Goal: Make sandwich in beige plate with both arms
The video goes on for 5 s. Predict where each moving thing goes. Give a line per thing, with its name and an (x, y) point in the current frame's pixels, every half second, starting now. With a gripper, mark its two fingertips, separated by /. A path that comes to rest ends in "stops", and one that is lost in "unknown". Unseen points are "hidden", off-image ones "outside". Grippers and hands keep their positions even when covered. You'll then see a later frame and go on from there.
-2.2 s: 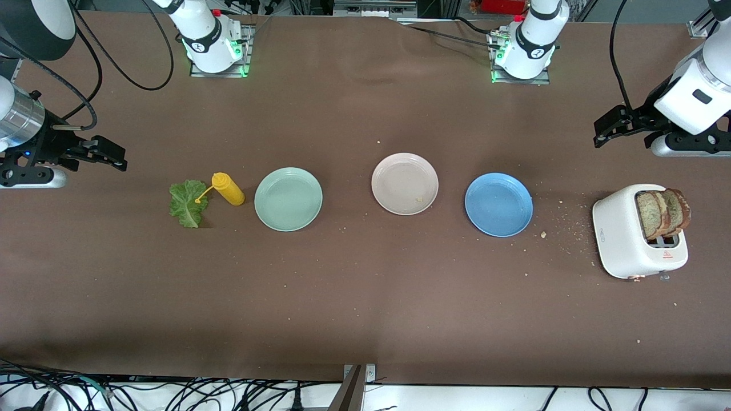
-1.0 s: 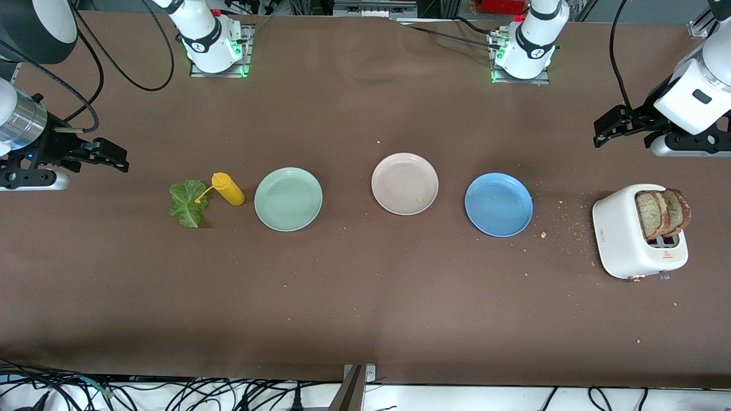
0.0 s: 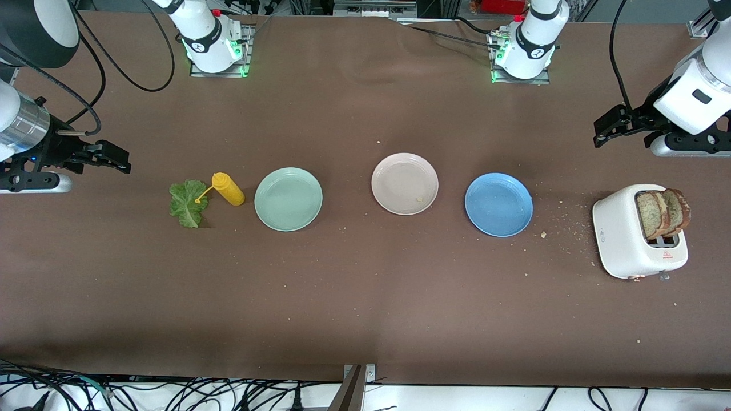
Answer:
robot's left gripper: (597, 142)/(644, 143) (597, 142)/(643, 143) (597, 142)/(643, 143) (597, 142)/(643, 143) (597, 142)/(643, 143) (597, 142)/(643, 143) (597, 142)/(643, 143) (600, 144)/(647, 144) (603, 154)/(648, 153) (652, 181)/(699, 182) (663, 213)/(707, 214)

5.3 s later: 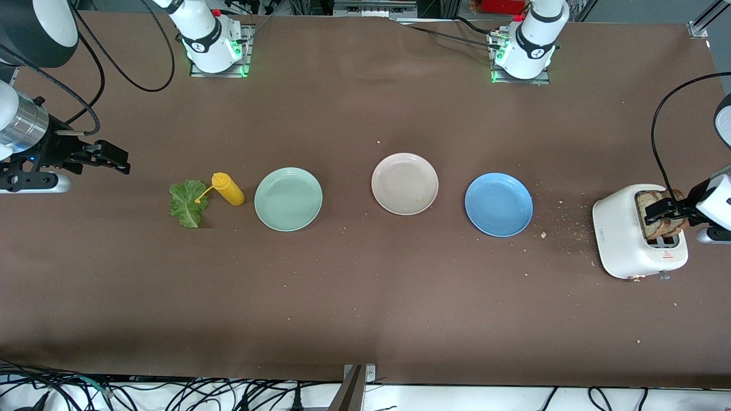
slice of bread: (648, 216) (648, 216) (648, 216) (651, 209) (644, 194) (557, 177) (486, 165) (454, 174) (422, 184) (416, 191) (421, 196)
robot's left gripper: (649, 221)/(689, 222) (634, 220)/(670, 220) (647, 215)/(658, 214) (656, 209)/(660, 209) (657, 187)/(661, 187) (561, 170)/(564, 170) (488, 160)/(491, 161) (440, 180)/(442, 181) (425, 184)/(426, 186) (423, 188)/(426, 192) (423, 184)/(435, 203)

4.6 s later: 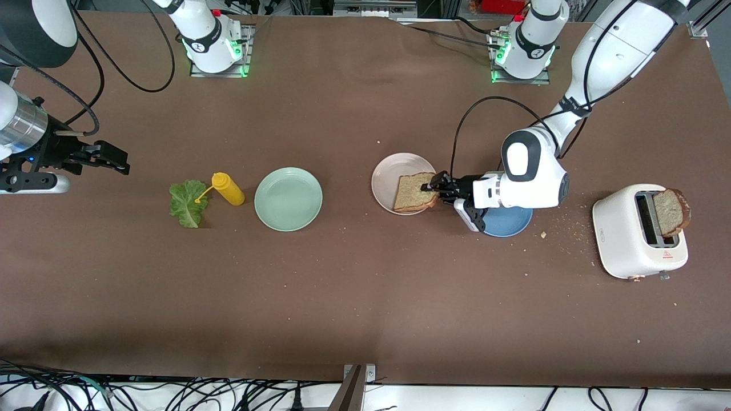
robot's left gripper: (422, 188)/(427, 193) (424, 184)/(437, 204) (433, 185)/(446, 209) (452, 183)/(467, 209) (503, 188)/(522, 215) (549, 194)/(581, 217) (582, 192)/(626, 208) (600, 182)/(648, 193) (600, 176)/(649, 185) stops
robot's right gripper: (82, 171)/(125, 171) (82, 171)/(125, 171) (82, 171)/(125, 171) (82, 171)/(125, 171) (82, 171)/(125, 171) (82, 171)/(125, 171) (81, 171)/(125, 171) (80, 171)/(124, 171) (80, 171)/(124, 171) (97, 192)/(128, 171) (125, 213)/(132, 179)

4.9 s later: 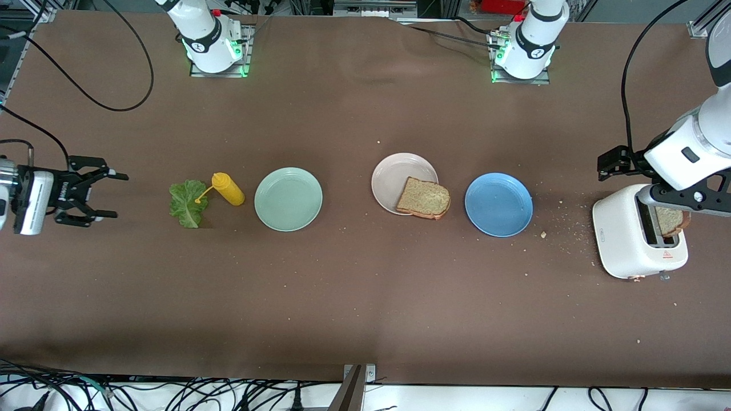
yellow mustard bottle: (228, 188) (228, 188) (228, 188) (228, 188) (228, 188) (228, 188) (230, 187) (231, 192) (241, 196) (260, 196) (326, 167)
robot's right gripper: (118, 213)/(128, 179) (156, 206)/(152, 171) (182, 206)/(175, 174) (194, 205)/(187, 175) (212, 211)/(206, 181) (224, 211)/(217, 182) (235, 205)/(228, 176) (238, 197)/(235, 184) (234, 204)/(232, 197) (260, 191)/(260, 188) (313, 164)/(313, 161)

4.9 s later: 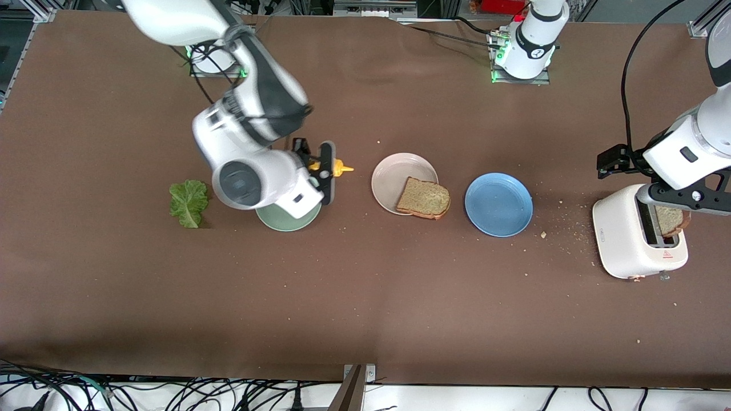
yellow mustard bottle: (326, 169) (332, 153) (348, 149) (362, 150) (374, 159) (387, 166) (386, 169) (381, 173) (376, 177) (371, 181) (369, 190)
robot's right gripper: (309, 167)/(309, 164) (332, 154)/(333, 151) (350, 152)/(350, 150) (360, 154)/(360, 152) (371, 162)/(371, 159) (385, 171)/(385, 168) (384, 171)/(384, 169) (378, 175)/(378, 173) (376, 178)/(376, 176) (369, 183)/(369, 180) (364, 187)/(364, 185)

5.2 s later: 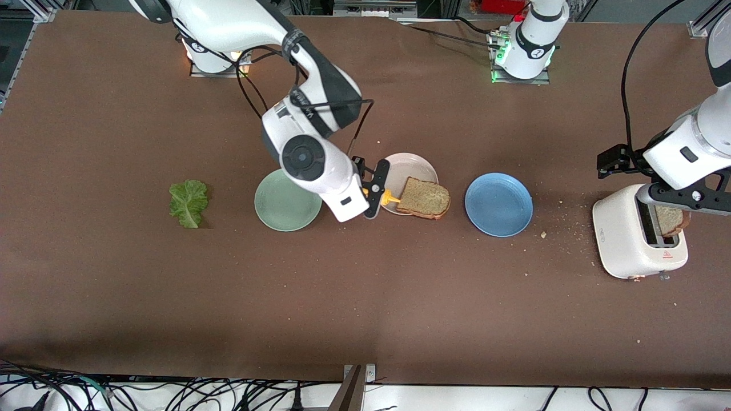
yellow mustard bottle: (368, 194) (343, 199) (317, 199) (278, 197) (246, 185) (232, 179) stops
robot's right gripper: (359, 191)/(360, 188) (337, 193)/(338, 190) (318, 195)/(317, 192) (280, 195)/(279, 192) (248, 183)/(247, 180) (237, 178)/(236, 175) (235, 177)/(234, 175) (235, 184)/(234, 180) (223, 202)/(211, 181) (164, 230)/(156, 196) (124, 241)/(140, 210)

